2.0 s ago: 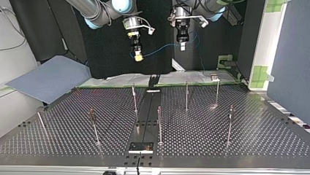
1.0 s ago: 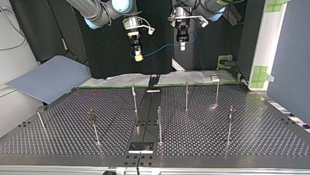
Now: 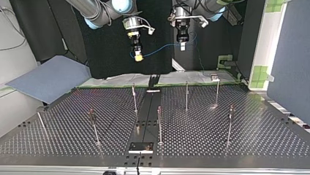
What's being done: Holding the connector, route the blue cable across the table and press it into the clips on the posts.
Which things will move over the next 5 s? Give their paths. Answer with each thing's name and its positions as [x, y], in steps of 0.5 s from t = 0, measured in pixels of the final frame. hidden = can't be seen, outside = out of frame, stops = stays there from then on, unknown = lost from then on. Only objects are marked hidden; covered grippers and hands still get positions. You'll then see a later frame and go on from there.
blue cable with connector: [185, 45] [185, 45] [185, 45] [185, 45] [185, 45] [185, 45] [186, 45] [186, 43] [187, 42] [190, 44] [192, 49]
robot's left gripper: [183, 50] [183, 50] [183, 50] [183, 50] [183, 50] [183, 50] [183, 50] [185, 49] [195, 42] [196, 42] [204, 51]
robot's right gripper: [139, 58] [139, 58] [139, 58] [139, 58] [139, 58] [139, 58] [143, 51] [143, 50] [143, 50] [145, 54] [151, 68]

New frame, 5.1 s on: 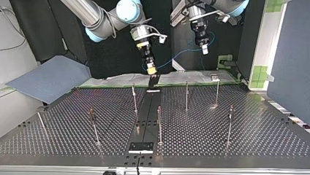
blue cable with connector: [193, 50] [198, 54] [203, 62] [208, 71] [213, 80] [216, 86] [220, 92] [222, 94] [225, 96] [226, 99] [226, 103]
robot's left gripper: [206, 53] [214, 58] [223, 69] [236, 83] [242, 93] [246, 101] [251, 109] [254, 115] [259, 119] [261, 124] [260, 129]
robot's right gripper: [153, 70] [160, 80] [168, 85] [170, 88] [176, 92] [179, 104] [185, 110] [185, 107] [189, 113] [185, 119] [181, 123]

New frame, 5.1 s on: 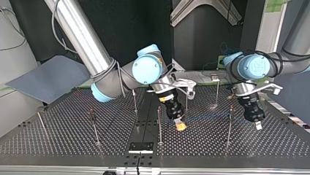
blue cable with connector: [226, 104] [226, 104] [223, 102] [221, 99] [220, 98] stops
robot's left gripper: [260, 129] [260, 122] [254, 112] [242, 100] [241, 97] [227, 98] [222, 106] [217, 117] [213, 120] [214, 120] [215, 108]
robot's right gripper: [181, 123] [181, 122] [178, 119] [178, 119] [177, 118] [176, 118] [175, 118] [175, 118] [175, 118] [176, 118] [176, 115]

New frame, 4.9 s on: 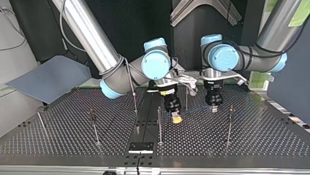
blue cable with connector: [220, 97] [218, 94] [217, 90] [216, 86] [216, 84] [216, 82] [216, 84] [216, 87] [214, 88] [213, 89] [212, 89]
robot's left gripper: [216, 111] [211, 98] [206, 92] [205, 86] [204, 79] [201, 75] [199, 80] [200, 91] [199, 98] [203, 99] [203, 94]
robot's right gripper: [177, 116] [176, 108] [172, 98] [171, 87] [170, 84] [168, 78] [166, 81] [163, 84] [158, 89] [154, 91] [151, 92]

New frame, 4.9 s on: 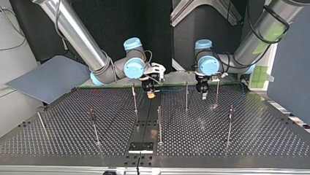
blue cable with connector: [212, 89] [212, 89] [212, 89] [211, 89] [210, 89] [209, 89] [209, 89] [209, 89] [208, 90] [205, 92] [204, 93]
robot's left gripper: [203, 96] [203, 83] [196, 80] [185, 79] [178, 84] [174, 90] [172, 91] [171, 91] [170, 93] [175, 98] [179, 107]
robot's right gripper: [152, 92] [151, 92] [151, 92] [148, 92] [147, 90] [147, 90] [146, 91] [145, 91] [141, 96] [137, 104] [136, 105]

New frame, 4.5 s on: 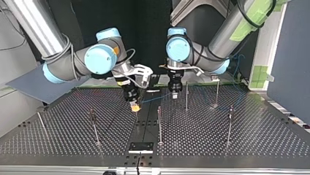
blue cable with connector: [205, 92] [204, 93] [203, 95] [201, 98] [199, 99] [197, 100] [196, 99] [195, 99] stops
robot's left gripper: [175, 98] [179, 107] [179, 112] [175, 119] [178, 131] [178, 131] [177, 124] [174, 112] [170, 101] [152, 101] [142, 108]
robot's right gripper: [137, 104] [136, 105] [132, 108] [127, 112] [118, 120] [117, 125] [116, 125] [111, 126] [107, 122] stops

